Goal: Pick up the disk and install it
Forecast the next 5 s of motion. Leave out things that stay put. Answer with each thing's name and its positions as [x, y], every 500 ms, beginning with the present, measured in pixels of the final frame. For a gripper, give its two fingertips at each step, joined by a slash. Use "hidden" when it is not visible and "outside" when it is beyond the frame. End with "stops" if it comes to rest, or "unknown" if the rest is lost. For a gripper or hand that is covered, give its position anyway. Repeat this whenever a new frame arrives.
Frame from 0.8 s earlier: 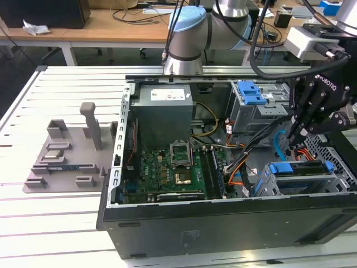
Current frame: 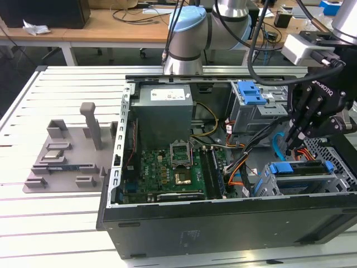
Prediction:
gripper: [291, 142]/[293, 145] [290, 144]/[292, 147] [290, 145]/[291, 148] [289, 147]/[290, 149] [287, 149]/[289, 151] [286, 150]/[288, 153] [285, 152]/[287, 154] [285, 153]/[286, 155] [284, 153]/[286, 156] [289, 153]/[291, 155] [294, 146]/[296, 149]

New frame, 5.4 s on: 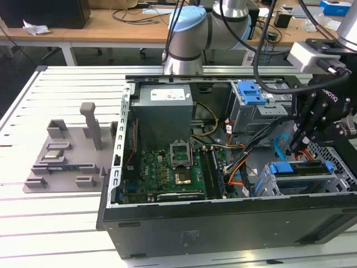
blue SATA cable: [279, 146] [285, 147] [288, 148] stops
gripper: [295, 146]/[296, 148] [303, 158]/[305, 161] [306, 159]/[308, 162] [305, 159]/[307, 162] [304, 160]/[306, 162] [304, 161]/[306, 163] [303, 162]/[304, 165] [302, 163]/[304, 165] [301, 161]/[305, 167] [305, 155]/[309, 161] [312, 153]/[312, 153]

